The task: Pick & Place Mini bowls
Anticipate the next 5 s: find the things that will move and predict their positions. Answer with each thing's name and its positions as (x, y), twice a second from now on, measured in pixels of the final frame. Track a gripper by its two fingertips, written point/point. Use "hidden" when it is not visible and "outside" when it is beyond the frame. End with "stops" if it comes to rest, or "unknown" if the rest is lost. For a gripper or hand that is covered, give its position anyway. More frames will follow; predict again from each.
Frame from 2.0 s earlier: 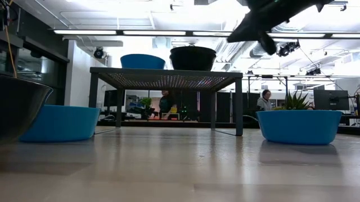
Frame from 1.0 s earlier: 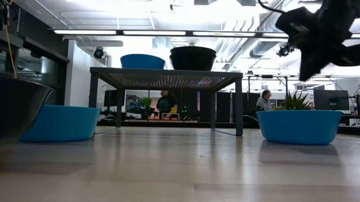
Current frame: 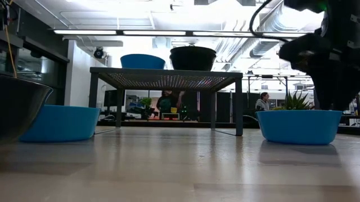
blue mini bowl: (299, 127) (295, 127) (313, 128) (321, 119) (298, 86) (253, 34) (220, 0) hidden hidden hidden hidden
robot's right gripper: (325, 110)/(337, 113) (322, 121)/(331, 123) (337, 126)/(338, 126) (345, 123)/(345, 123) (320, 109)/(320, 109) (259, 46)/(259, 46) outside outside outside outside outside

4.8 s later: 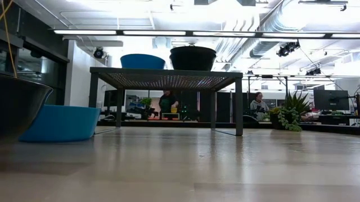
robot's left gripper: outside outside outside outside outside outside outside outside outside (93, 7)/outside (95, 8)/outside

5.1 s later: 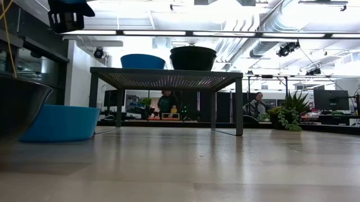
robot's left gripper: (96, 9)/outside (117, 2)/outside outside (111, 1)/outside outside outside outside outside outside outside outside

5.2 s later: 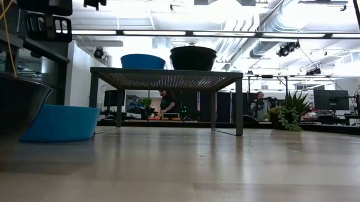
blue mini bowl: hidden hidden hidden hidden hidden hidden (100, 8) (109, 18) (108, 21) (92, 16) (75, 10)
robot's left gripper: outside outside outside outside outside (56, 19)/outside (88, 46)/(87, 14) (97, 55)/(96, 34) (100, 47)/(100, 46) (99, 45)/(99, 45) (93, 41)/(93, 41)

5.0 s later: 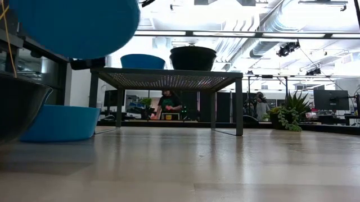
blue mini bowl: (75, 10) (92, 0) (131, 6) (133, 31) (138, 36) (142, 40) (143, 43) (144, 46) (144, 53) stops
robot's left gripper: (93, 41)/(93, 41) (98, 3)/(98, 3) (132, 13)/(132, 13) (129, 41)/(129, 41) (133, 46)/(133, 46) (141, 45)/(141, 45) (142, 51)/(142, 51) (144, 52)/(144, 52) (144, 58)/(144, 58) stops
robot's right gripper: outside outside outside (268, 16)/(272, 22) (301, 26)/(309, 29) (357, 57)/outside outside outside stops

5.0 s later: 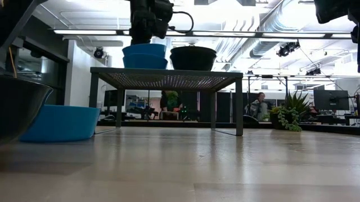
robot's left gripper: (144, 58)/(144, 58) (145, 59)/(145, 59) (140, 64)/(140, 64) (139, 66)/(139, 65) (139, 67)/(140, 63) (152, 50)/(153, 45) (152, 17)/(151, 9) outside outside (43, 44)/(43, 34) (17, 81)/(29, 79)
robot's right gripper: outside outside outside outside (359, 64)/(358, 71) (359, 64)/(359, 71) outside outside stops

